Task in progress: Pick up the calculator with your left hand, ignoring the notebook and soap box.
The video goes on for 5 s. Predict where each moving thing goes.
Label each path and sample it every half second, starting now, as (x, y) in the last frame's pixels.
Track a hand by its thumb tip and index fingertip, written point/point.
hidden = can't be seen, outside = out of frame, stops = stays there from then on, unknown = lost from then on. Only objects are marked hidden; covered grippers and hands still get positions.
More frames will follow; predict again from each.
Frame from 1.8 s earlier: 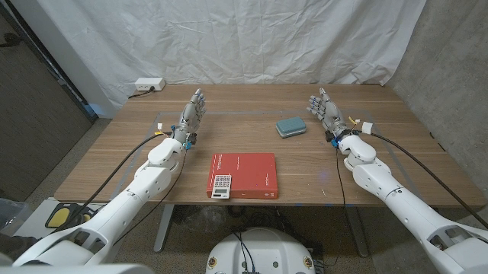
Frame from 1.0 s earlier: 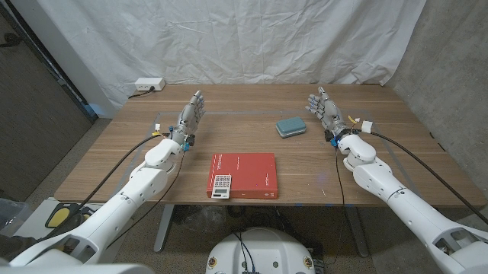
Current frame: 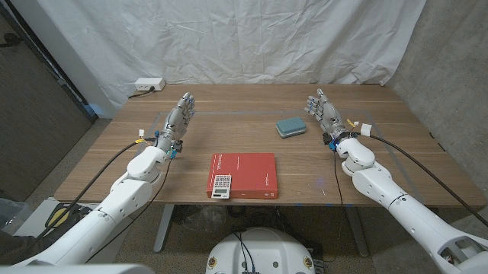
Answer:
left five-fingered robot hand: (188, 93)/(192, 97) (187, 96)/(191, 99) (186, 101)/(191, 102) (183, 105)/(190, 105) (183, 109)/(190, 107) (184, 114)/(192, 110) (185, 118)/(191, 114) (182, 120)/(188, 115) (179, 122)/(185, 117) (177, 125)/(184, 120) (176, 130)/(183, 124)

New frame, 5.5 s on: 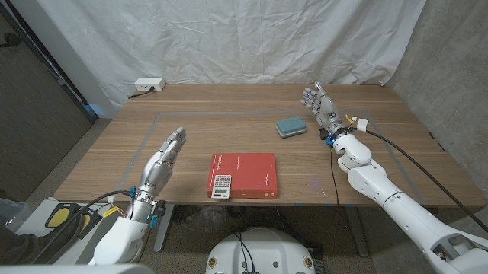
left five-fingered robot hand: (175, 135)/(182, 129) (173, 140)/(180, 133) (170, 144)/(177, 137) (169, 150)/(175, 143) (167, 158)/(175, 150) (170, 173)/(173, 156) (178, 182)/(173, 158) (187, 183)/(178, 159) (194, 184)/(182, 159) (201, 187)/(186, 160) (207, 190)/(191, 161)

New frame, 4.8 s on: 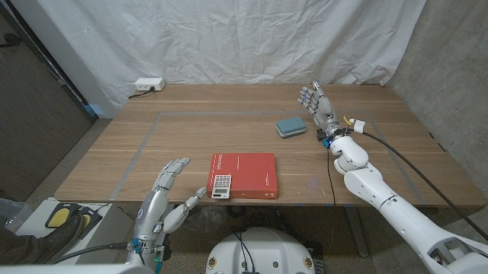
left five-fingered robot hand: (205, 189)/(188, 160) (210, 193)/(193, 163) (212, 196)/(197, 166) (213, 198)/(199, 168) (214, 200)/(201, 169) (213, 203)/(201, 166) (211, 203)/(201, 166) (211, 204)/(205, 169) (214, 207)/(209, 174) (217, 208)/(212, 178) (220, 207)/(215, 179)

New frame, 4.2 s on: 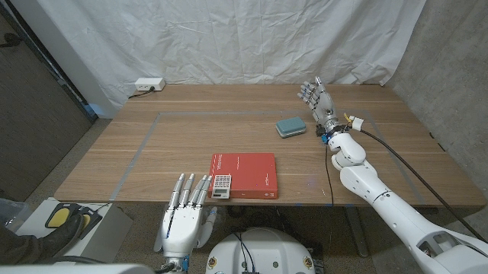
left five-fingered robot hand: (216, 208)/(210, 177) (218, 208)/(214, 178) (221, 207)/(217, 180) (223, 207)/(220, 182) (223, 205)/(221, 182) (223, 204)/(223, 181) (223, 202)/(223, 180) stops

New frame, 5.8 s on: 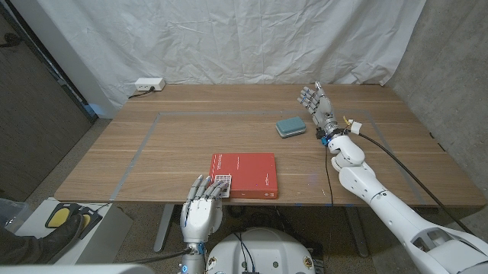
small white calculator: (222, 186) (221, 186) (219, 186) (217, 184) (215, 183) (214, 182) (212, 180) (210, 176) (207, 172) (203, 168) (203, 164)
left five-fingered robot hand: (220, 196)/(226, 182) (218, 196)/(226, 183) (216, 195)/(223, 183) (214, 193)/(221, 181) (212, 191)/(221, 179) (210, 189)/(219, 181) (209, 186)/(218, 178) (207, 183)/(215, 175) (203, 179)/(211, 171) (199, 175)/(208, 167) (199, 170)/(208, 162)

